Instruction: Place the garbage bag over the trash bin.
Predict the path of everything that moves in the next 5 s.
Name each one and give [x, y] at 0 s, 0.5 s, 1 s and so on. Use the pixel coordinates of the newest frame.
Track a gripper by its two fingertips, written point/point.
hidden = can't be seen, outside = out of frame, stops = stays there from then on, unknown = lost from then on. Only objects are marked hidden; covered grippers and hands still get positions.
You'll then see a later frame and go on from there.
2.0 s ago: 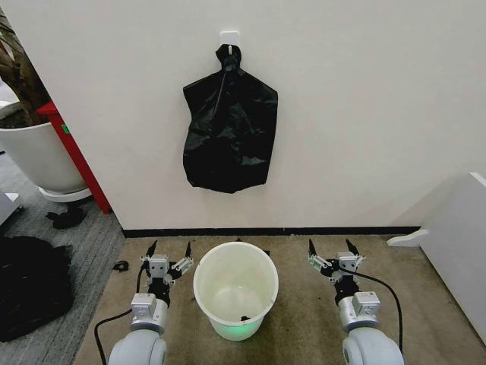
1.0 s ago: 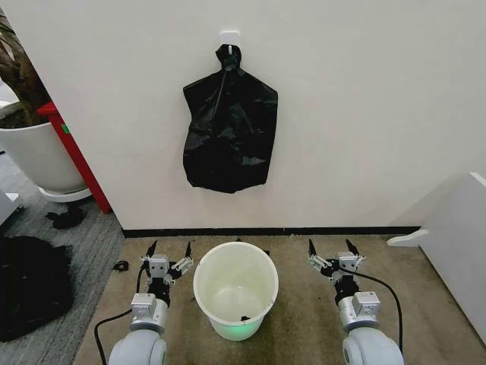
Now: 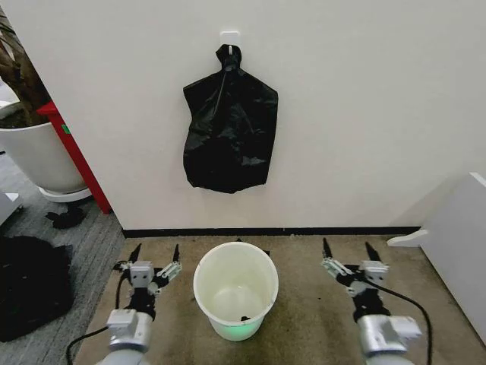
robot's left gripper: [142, 246]/[177, 246] [122, 252]/[163, 252] [114, 265]/[157, 265] [103, 259]/[146, 258] [103, 259]/[146, 258] [113, 247]/[156, 249] [103, 251]/[146, 252] [101, 251]/[145, 252] [92, 240]/[136, 243] [103, 240]/[147, 242] [84, 230]/[130, 231]
robot's right gripper: [360, 241]/[325, 240] [393, 239]/[352, 234] [365, 242]/[330, 240] [366, 239]/[331, 236] [364, 238]/[330, 236] [361, 240]/[327, 238] stops

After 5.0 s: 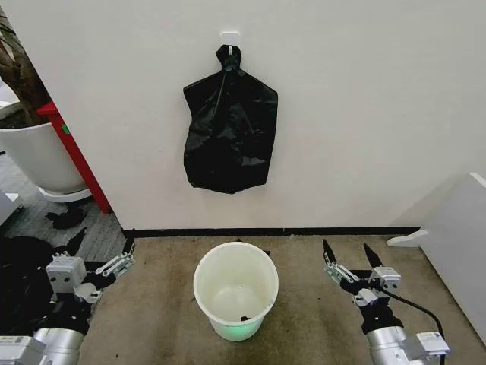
robot's left gripper: [84, 230]/[130, 231] [95, 242]/[140, 243] [96, 241]/[141, 242] [94, 239]/[140, 241] [81, 232]/[126, 234] [84, 242]/[131, 245] [78, 254]/[125, 255] [72, 257]/[121, 256] stops
robot's right gripper: [361, 243]/[327, 241] [360, 243]/[326, 242] [360, 244]/[326, 242] [359, 245]/[326, 243] [360, 244]/[326, 243] [329, 207]/[310, 197] [270, 155]/[268, 129] [241, 84]/[237, 45] [232, 75]/[219, 36] [235, 73]/[223, 43] [234, 67]/[230, 56]

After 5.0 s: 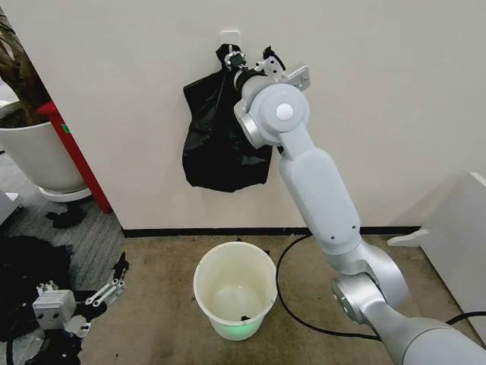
robot's right gripper: [234, 67]/[230, 56] [236, 65]/[236, 65] [238, 98]/[238, 98] [241, 131]/[241, 131] [242, 154]/[242, 154] [247, 175]/[247, 175] [249, 187]/[248, 185] [245, 170]/[247, 151] [231, 167]/[234, 136] [226, 159]/[226, 132] [229, 152]/[230, 131]

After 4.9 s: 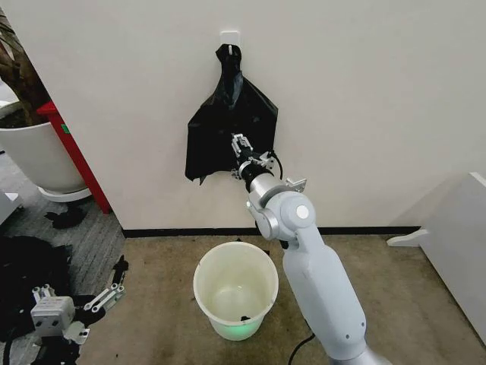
robot's right gripper: [227, 154]/[228, 132] [236, 160]/[238, 139] [235, 156]/[237, 135] [229, 155]/[230, 133] [231, 155]/[231, 134] [227, 147]/[227, 134] [230, 143]/[230, 143] [231, 162]/[231, 162] [229, 181]/[229, 181] [229, 195]/[229, 195] [234, 177]/[234, 177]

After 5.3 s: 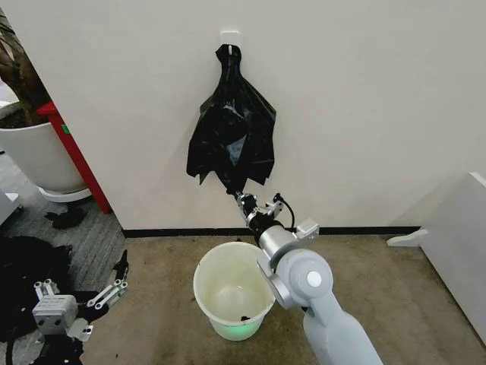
robot's left gripper: [68, 252]/[121, 252] [68, 250]/[122, 251] [68, 250]/[122, 251] [69, 249]/[122, 251] [81, 218]/[124, 219] [121, 156]/[162, 167] [150, 135]/[186, 158] [198, 133]/[227, 158] [212, 124]/[237, 154] [222, 143]/[254, 152] [233, 136]/[264, 136]
robot's right gripper: [233, 189]/[233, 189] [233, 201]/[233, 201] [233, 209]/[233, 209] [238, 189]/[238, 189] [233, 197]/[233, 197] [225, 200]/[225, 200] [217, 194]/[217, 194] [221, 192]/[220, 192] [221, 195]/[221, 195] [223, 197]/[223, 197] [228, 202]/[228, 202]

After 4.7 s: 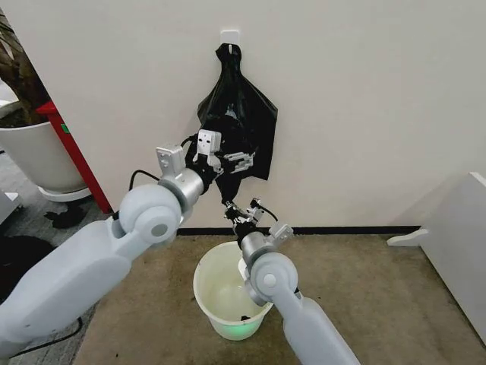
robot's left gripper: [223, 142]/[254, 147] [237, 133]/[268, 133] [224, 139]/[256, 140] [225, 133]/[256, 132] [225, 122]/[256, 118] [227, 115]/[247, 112] [222, 130]/[245, 129] [217, 123]/[249, 120] [219, 120]/[245, 116] [222, 120]/[239, 118] [226, 117]/[226, 117]
robot's right gripper: [225, 198]/[225, 197] [229, 203]/[229, 202] [231, 201]/[231, 201] [228, 203]/[228, 203] [228, 204]/[228, 204] [229, 204]/[229, 204] [231, 198]/[231, 198] [227, 198]/[227, 198] [228, 198]/[228, 198] [229, 198]/[229, 198] [236, 197]/[236, 197]

